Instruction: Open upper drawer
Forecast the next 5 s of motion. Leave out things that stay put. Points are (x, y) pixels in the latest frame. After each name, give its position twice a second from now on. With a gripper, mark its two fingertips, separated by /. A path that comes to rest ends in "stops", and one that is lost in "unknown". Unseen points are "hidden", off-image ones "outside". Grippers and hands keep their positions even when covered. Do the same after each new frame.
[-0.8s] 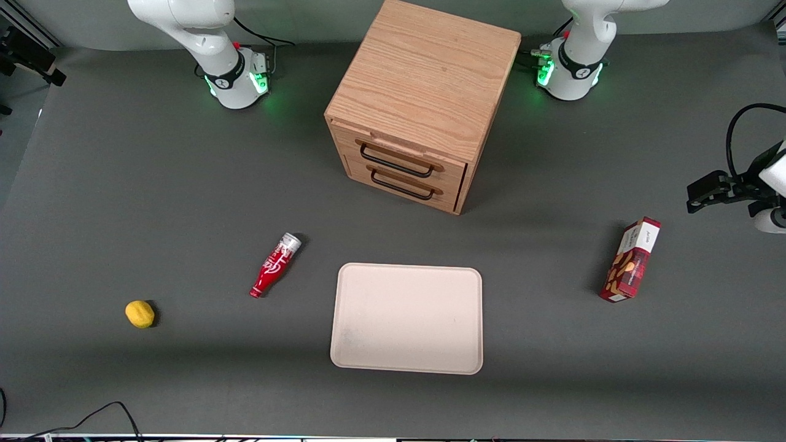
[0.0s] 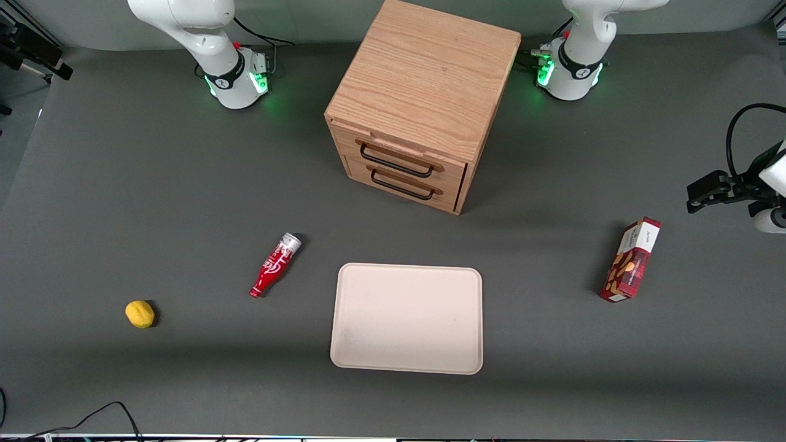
gripper: (23, 67)/(70, 77) (18, 68)/(68, 74) (55, 93)/(100, 72) (196, 139)/(221, 99) (294, 165)/(314, 125) (338, 190)/(360, 156) (365, 190)/(388, 159) (374, 184)/(397, 154) (376, 184)/(399, 154) (373, 191)/(396, 162) (373, 192)/(396, 163)

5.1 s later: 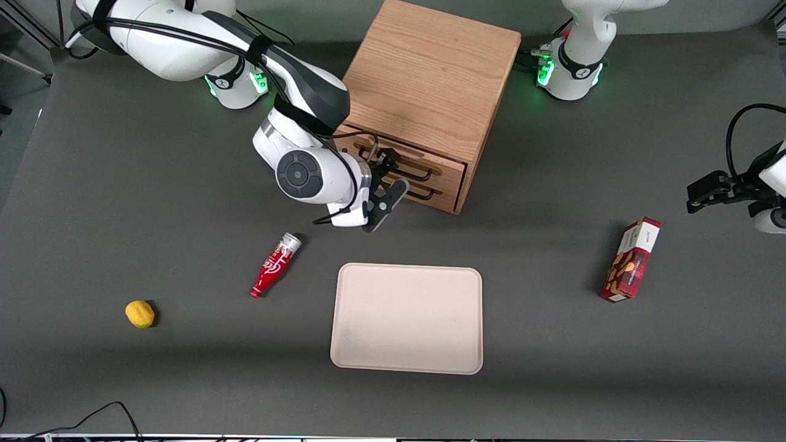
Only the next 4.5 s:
wooden upper drawer with black handle: (415, 114) (408, 130) (402, 147) (395, 162) (389, 176) (383, 189) (380, 197) stops
gripper: (372, 195)/(395, 166) (363, 210)/(387, 182) (351, 229)/(377, 202) (343, 245)/(369, 219) (331, 260)/(358, 235) (321, 271)/(348, 245) (314, 282)/(340, 256) (297, 258)/(326, 226) (166, 176)/(219, 157) (16, 119)/(72, 129)

